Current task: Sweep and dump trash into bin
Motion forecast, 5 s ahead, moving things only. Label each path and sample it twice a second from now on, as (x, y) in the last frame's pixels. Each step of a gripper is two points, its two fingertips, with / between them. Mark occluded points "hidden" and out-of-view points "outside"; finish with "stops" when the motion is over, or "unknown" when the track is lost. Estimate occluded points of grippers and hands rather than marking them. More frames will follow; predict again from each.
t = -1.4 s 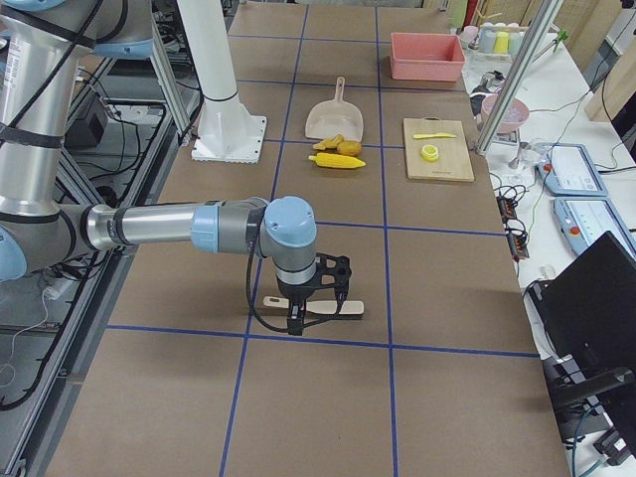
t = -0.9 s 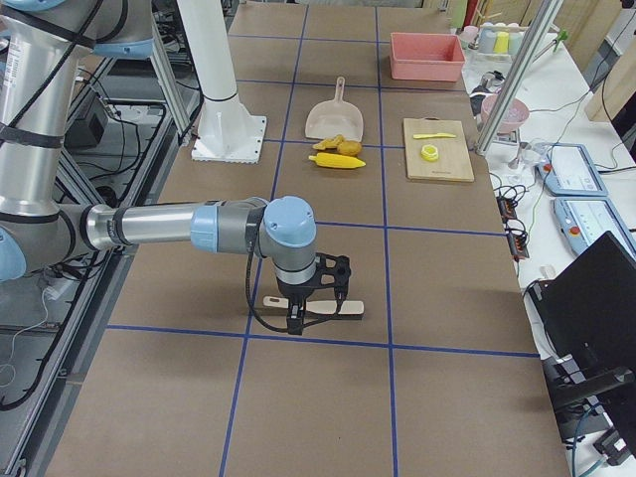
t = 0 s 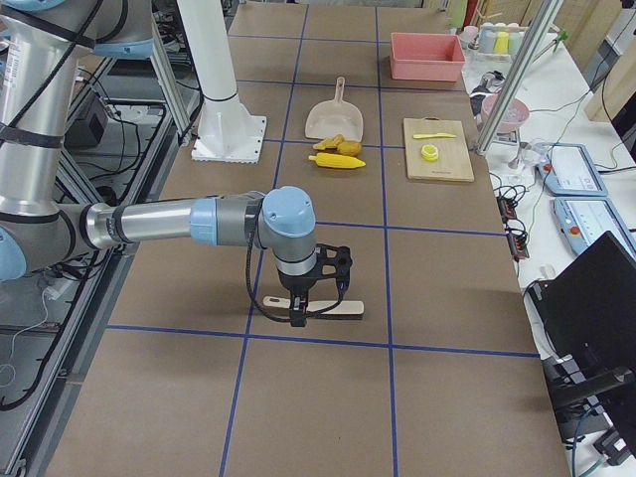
robot's left gripper: outside outside outside outside (363, 3)/(354, 8) (375, 23)/(359, 27) (374, 39)/(356, 42) (365, 57)/(344, 57) (365, 60)/(343, 60) (366, 66)/(344, 67) (363, 73)/(342, 74)
robot's right gripper: (305, 287)/(302, 322) (307, 281)/(304, 316) (310, 272)/(304, 306) (309, 267)/(301, 300) (308, 274)/(298, 307) (310, 274)/(298, 306) (312, 264)/(302, 294) (298, 263)/(292, 292) (287, 276)/(282, 306) (285, 281)/(280, 310) (284, 285)/(280, 314)

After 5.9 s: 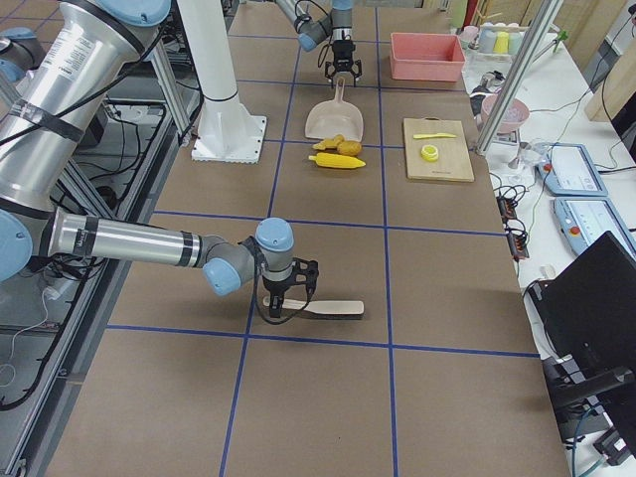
beige hand brush with black bristles: (317, 308) (319, 297) (320, 286) (327, 265) (337, 230) (335, 202) (333, 173) (330, 165) (328, 156) (329, 150) (331, 143)
yellow corn cob: (337, 161) (337, 161) (337, 161) (337, 161) (337, 161) (337, 161) (337, 161) (338, 157) (339, 153) (340, 148) (341, 143)
brown potato: (349, 148) (349, 148) (349, 148) (349, 148) (349, 148) (349, 148) (349, 148) (350, 147) (351, 145) (355, 141) (357, 134)
robot's left gripper: (352, 93)/(333, 94) (348, 100)/(329, 100) (346, 103)/(326, 103) (346, 104)/(326, 105) (345, 106)/(325, 106) stops
robot's right gripper: (281, 291)/(278, 316) (280, 297)/(279, 309) (281, 293)/(280, 301) (290, 263)/(290, 270) (303, 223)/(303, 230) (309, 186)/(309, 192) (298, 169)/(298, 174) (287, 158)/(287, 163) (291, 151)/(291, 156) (295, 144)/(294, 149) (298, 138)/(297, 143)

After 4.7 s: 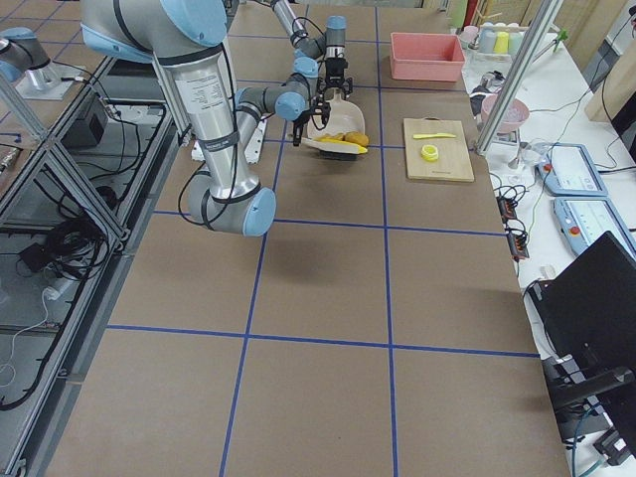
beige hand brush with black bristles: (330, 147) (332, 139) (334, 133) (336, 128) (337, 124) (338, 124) (338, 127) (339, 130) (343, 147) (349, 174) (345, 210)
yellow corn cob: (341, 146) (341, 140) (341, 134) (342, 129) stops
brown potato: (357, 139) (357, 131) (357, 123) (355, 118) stops
tan ginger root: (331, 138) (332, 131) (334, 125) (335, 120) stops
robot's right gripper: (296, 142)/(295, 147) (299, 134)/(299, 139) (302, 127)/(301, 132) (303, 123)/(303, 128) (304, 120)/(304, 125) (307, 116)/(307, 121) (310, 117)/(310, 122) (307, 124)/(307, 129) (311, 129)/(310, 134) (317, 157)/(316, 163) (313, 210)/(313, 216)

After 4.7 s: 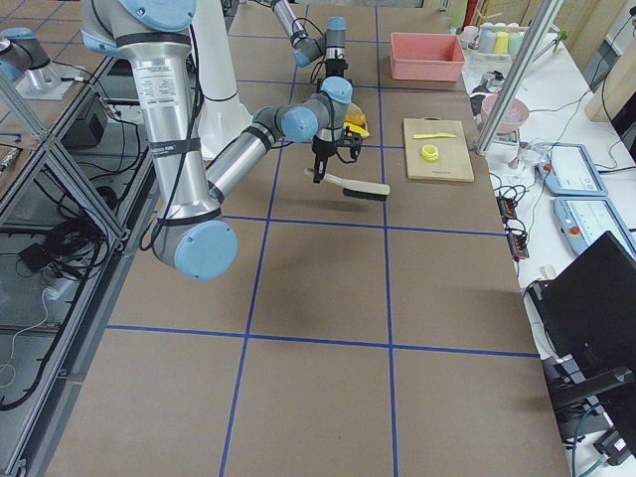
beige hand brush with black bristles: (352, 186) (341, 228) (332, 262) (330, 275) (328, 288) (324, 289) (320, 290) stops
beige dustpan: (336, 117) (336, 117) (336, 117) (335, 117) (335, 117) (348, 111) (361, 105) (375, 98) (391, 81) (407, 65) (416, 48)
yellow corn cob: (344, 127) (344, 128) (343, 129) (341, 129) (339, 129) (353, 122) (368, 114) (383, 105) (400, 85) (417, 66) (428, 46)
brown potato: (354, 118) (354, 119) (353, 120) (352, 121) (351, 121) (363, 113) (374, 105) (387, 95) (401, 76) (416, 58) (423, 41)
tan ginger root: (332, 119) (331, 120) (331, 120) (330, 120) (329, 120) (341, 114) (353, 108) (366, 100) (384, 81) (403, 62) (413, 44)
robot's left gripper: (342, 110)/(323, 110) (342, 111)/(323, 111) (340, 112)/(325, 112) (337, 113)/(329, 113) (336, 112)/(329, 112) (339, 107)/(332, 108) (354, 101)/(346, 103) (364, 93)/(357, 95) (380, 77)/(375, 80) (388, 67)/(385, 69) (398, 50)/(397, 52)
robot's right gripper: (316, 179)/(316, 185) (306, 229)/(305, 236) (293, 258)/(292, 266) (291, 273)/(291, 281) (290, 281)/(290, 289) (283, 283)/(283, 291) (281, 284)/(281, 292) (280, 281)/(280, 295) (282, 269)/(281, 296) (290, 264)/(288, 293) (292, 288)/(290, 319)

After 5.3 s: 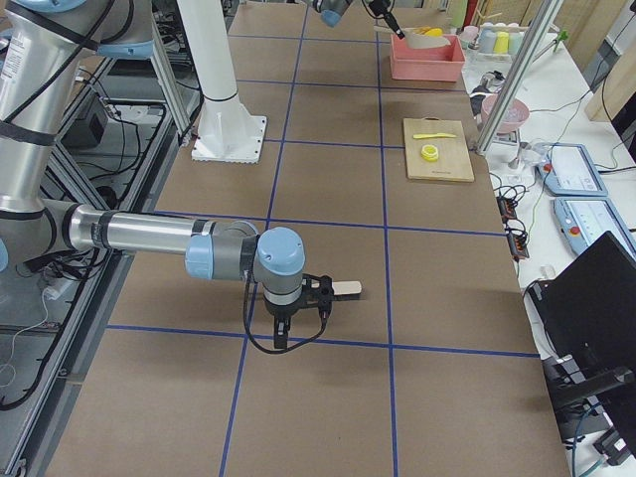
beige dustpan: (419, 38) (418, 33) (418, 29) (416, 29) (413, 30) (406, 33) (398, 35) (395, 37) (399, 37) (388, 55) (376, 73)
yellow corn cob: (431, 34) (428, 41) (425, 49) (426, 55) (429, 60) stops
brown potato: (424, 32) (423, 40) (423, 49) (418, 53) (412, 54) stops
tan ginger root: (416, 34) (419, 40) (422, 46) (421, 54) (418, 62) stops
robot's left gripper: (399, 43)/(400, 44) (395, 41)/(398, 39) (392, 33)/(397, 30) (391, 33)/(396, 30) (389, 33)/(393, 29) (378, 37)/(381, 34) (371, 38)/(372, 35) (376, 36)/(374, 34) (381, 37)/(376, 38) (382, 55)/(375, 57) (370, 66)/(362, 69)
robot's right gripper: (286, 306)/(283, 341) (281, 324)/(277, 361) (286, 324)/(281, 361) (291, 319)/(284, 356) (292, 319)/(284, 356) (293, 319)/(285, 356) (292, 320)/(284, 357) stops

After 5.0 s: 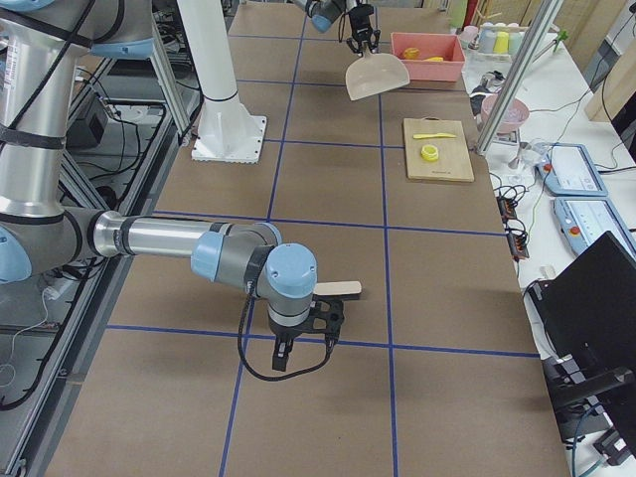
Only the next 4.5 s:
beige dustpan: (376, 73) (361, 84) (346, 95) (334, 105) (336, 106) (338, 108) stops
robot's left gripper: (370, 66)/(362, 69) (357, 81)/(350, 82) (347, 91)/(340, 91) (340, 99)/(332, 98) (341, 101)/(334, 100) (343, 101)/(336, 101) stops

